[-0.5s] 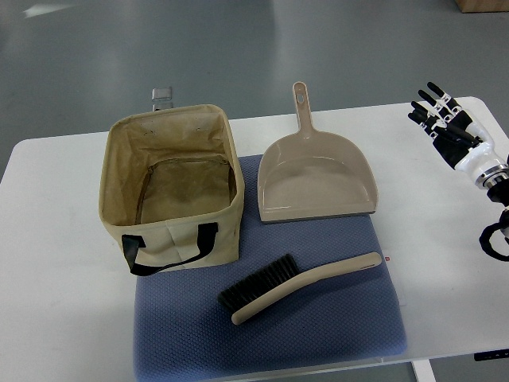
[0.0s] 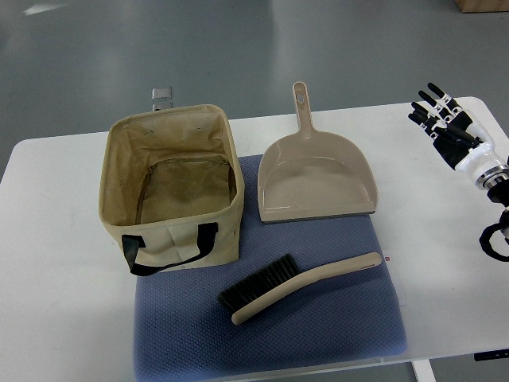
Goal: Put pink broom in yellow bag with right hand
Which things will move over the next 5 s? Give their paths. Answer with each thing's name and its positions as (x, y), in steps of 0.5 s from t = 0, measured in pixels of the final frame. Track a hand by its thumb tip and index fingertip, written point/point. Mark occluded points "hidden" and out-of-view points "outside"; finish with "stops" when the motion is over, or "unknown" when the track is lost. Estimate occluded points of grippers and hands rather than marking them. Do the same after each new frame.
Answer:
pink hand broom with black bristles: (294, 285) (294, 285) (294, 285) (294, 285) (294, 285) (294, 285) (294, 285) (294, 285) (294, 285) (302, 261) (309, 237)
white and black robot hand: (414, 117)/(429, 84) (415, 117)/(429, 84) (416, 116)/(430, 83) (415, 114)/(429, 80) (403, 125)/(411, 86) (364, 175)/(350, 117) (344, 257)/(300, 198) (348, 286)/(298, 241) (336, 282)/(300, 256) (342, 252)/(314, 233) (348, 222)/(329, 209)

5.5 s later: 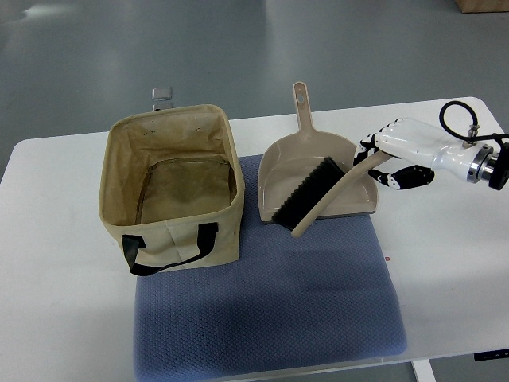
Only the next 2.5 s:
pink hand broom with black bristles: (328, 189) (332, 108) (254, 105) (201, 142) (187, 162) (185, 166)
white and black robot hand: (369, 172)/(355, 162) (378, 89)/(364, 79) (299, 78)/(283, 68) (257, 102)/(238, 80) (307, 89)/(294, 16) (376, 67)/(392, 17)

